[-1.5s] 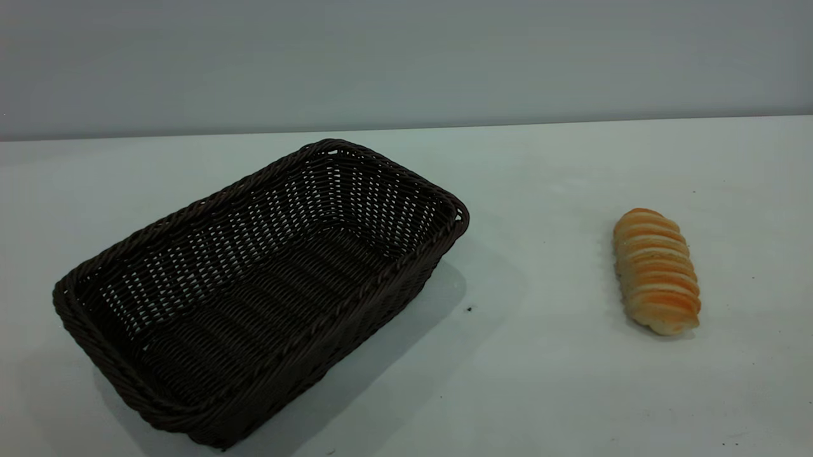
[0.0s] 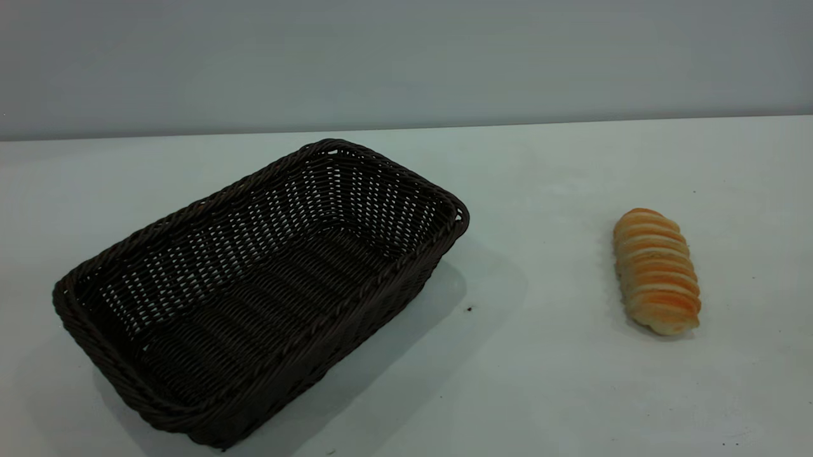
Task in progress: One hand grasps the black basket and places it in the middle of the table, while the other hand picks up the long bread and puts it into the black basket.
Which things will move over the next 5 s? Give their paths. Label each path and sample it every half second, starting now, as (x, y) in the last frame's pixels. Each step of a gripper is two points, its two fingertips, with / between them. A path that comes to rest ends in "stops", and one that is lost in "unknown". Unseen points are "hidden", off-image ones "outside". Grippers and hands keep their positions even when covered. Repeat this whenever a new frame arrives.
black wicker basket: (263, 291) (263, 291) (263, 291) (263, 291) (263, 291) (263, 291) (263, 274) (264, 254) (293, 235) (338, 256) (366, 286)
robot's left gripper: outside outside outside/(53, 256) (38, 341)/(105, 289) (51, 369)/(116, 318) (86, 388)/(142, 345) (145, 364)/(159, 354) (140, 275)/(155, 271) (143, 207)/(158, 205) (208, 266)/(221, 263) (221, 278)/(234, 276)

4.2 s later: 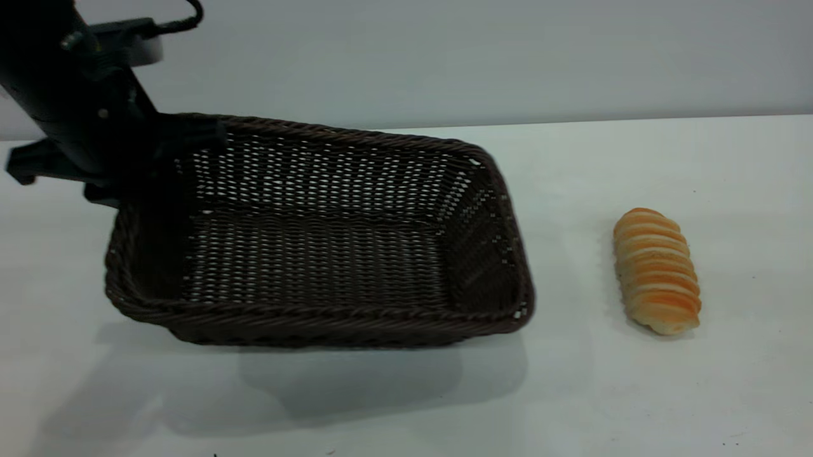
black wicker basket: (319, 236) (347, 266) (368, 289) stops
long ridged bread: (657, 272) (657, 272) (657, 272) (657, 272) (657, 272) (657, 272) (657, 272) (657, 272) (657, 272) (657, 273) (643, 212)
robot's left gripper: (173, 217)/(187, 215) (217, 274)/(230, 272) (220, 279)/(233, 277) (195, 296)/(246, 288) (177, 275)/(231, 266) (146, 145)/(204, 131) outside outside outside outside outside
robot's right gripper: outside outside outside outside outside outside (789, 136)/outside (744, 175)/(786, 184) (681, 248)/(718, 255) (651, 282)/(687, 284) (644, 311)/(673, 314)

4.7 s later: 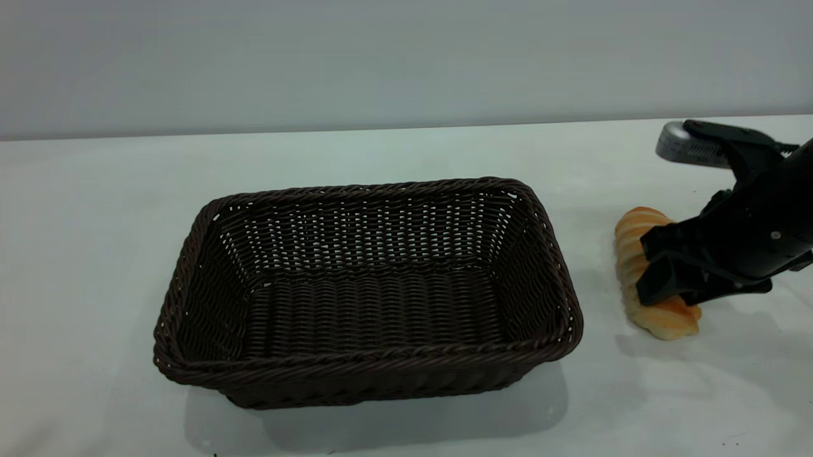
long ridged bread: (657, 274) (631, 164) (606, 53) (450, 164) (383, 273) (391, 315) stops
robot's right gripper: (647, 301)/(682, 304) (657, 311)/(662, 311) (621, 79)/(624, 79) (418, 172)/(421, 171) (419, 281)/(423, 279) (365, 188)/(409, 165) outside outside outside outside outside

